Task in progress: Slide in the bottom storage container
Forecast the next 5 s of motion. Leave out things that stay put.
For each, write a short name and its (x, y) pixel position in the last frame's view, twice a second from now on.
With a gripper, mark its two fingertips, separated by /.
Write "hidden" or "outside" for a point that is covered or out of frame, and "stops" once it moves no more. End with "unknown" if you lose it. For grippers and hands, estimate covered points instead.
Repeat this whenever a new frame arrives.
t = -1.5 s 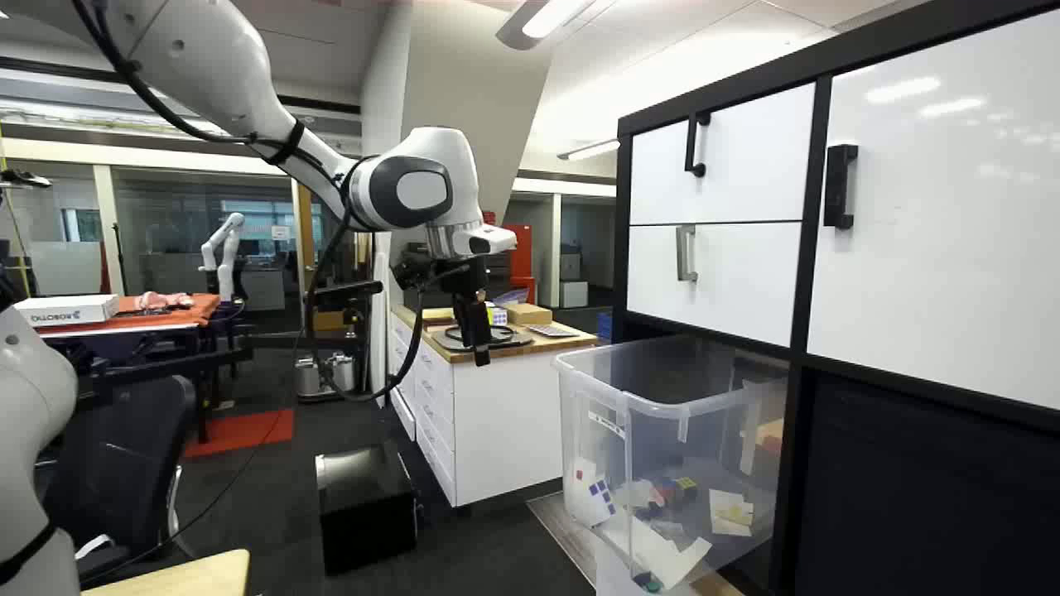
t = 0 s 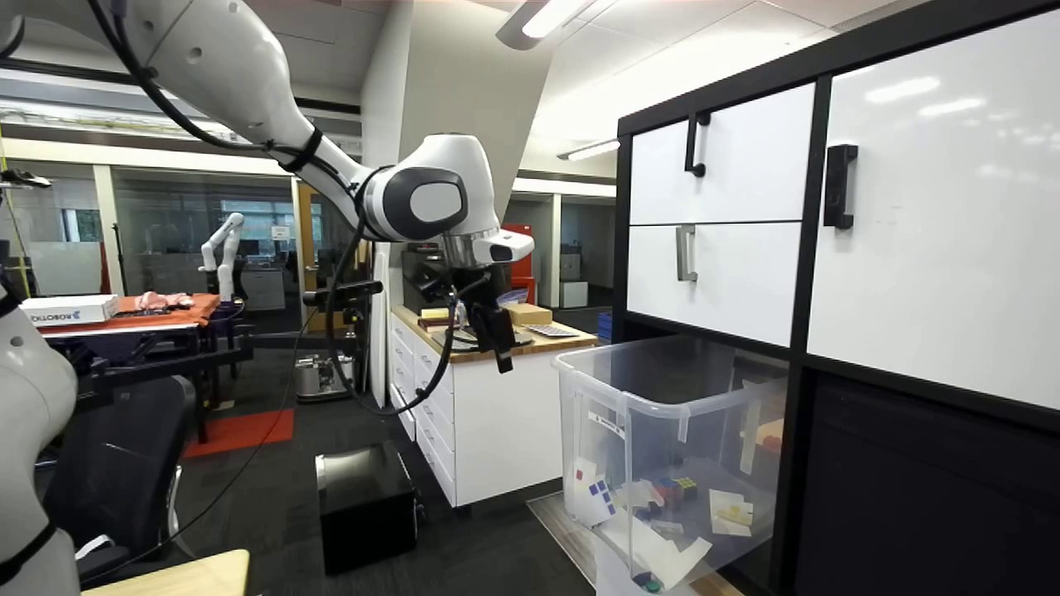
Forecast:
clear plastic storage bin: (676, 455) (676, 455) (676, 455) (676, 455) (676, 455) (676, 455) (682, 452) (694, 447) (706, 442) (719, 438) (729, 435)
robot gripper: (505, 371)/(495, 359) (548, 387)/(534, 374) (562, 407)/(549, 392) (565, 429)/(552, 413) (575, 434)/(562, 418) (590, 429)/(578, 415) (606, 424)/(594, 411) (621, 420)/(609, 407) (636, 416)/(625, 404) (653, 411)/(641, 400) (664, 408)/(653, 398)

